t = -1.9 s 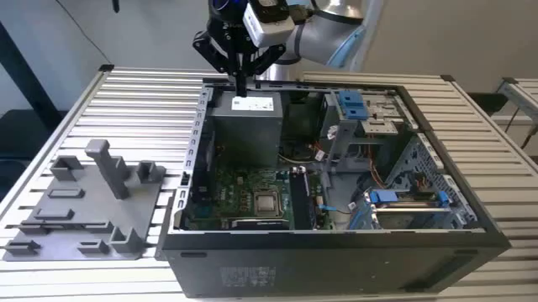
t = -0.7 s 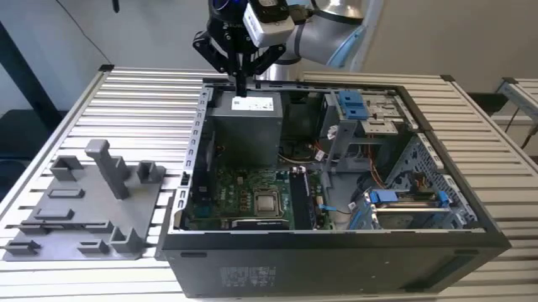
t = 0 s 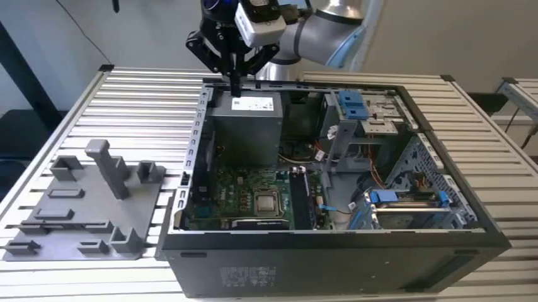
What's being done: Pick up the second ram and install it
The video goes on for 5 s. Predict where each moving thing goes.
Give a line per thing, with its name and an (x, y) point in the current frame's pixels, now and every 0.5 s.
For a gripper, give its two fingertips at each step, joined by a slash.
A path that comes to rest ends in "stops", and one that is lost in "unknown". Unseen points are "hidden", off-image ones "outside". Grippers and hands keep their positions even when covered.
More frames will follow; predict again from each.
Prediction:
gripper: (238, 92)/(237, 92) (230, 93)/(230, 93) (220, 93)/(219, 93) (208, 94)/(208, 94) (200, 94)/(200, 94) (192, 94)/(191, 94) (184, 94)/(183, 94) (175, 94)/(174, 94) (167, 94)/(166, 94) (158, 95)/(158, 94) (149, 95)/(148, 95)

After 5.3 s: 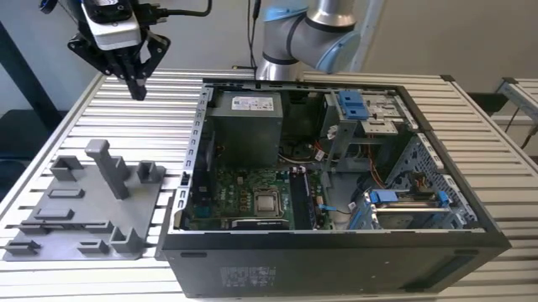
gripper: (142, 95)/(141, 95) (130, 96)/(129, 96) (117, 97)/(117, 97) (104, 98)/(104, 98) (92, 99)/(92, 99) (81, 100)/(81, 100) (69, 101)/(68, 101) (56, 102)/(56, 102) (46, 102)/(45, 102) stops

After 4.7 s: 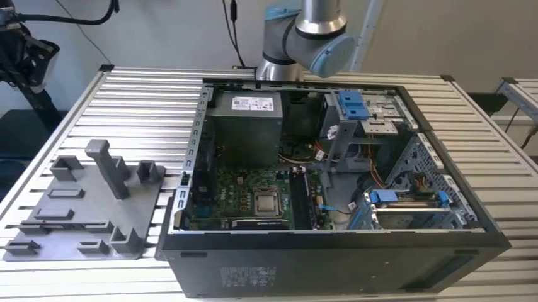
gripper: (42, 103)/(41, 103) (41, 104)/(41, 104) (36, 110)/(36, 110) (29, 119)/(29, 119) (22, 129)/(21, 129) (15, 138)/(14, 138) (10, 143)/(9, 143) stops

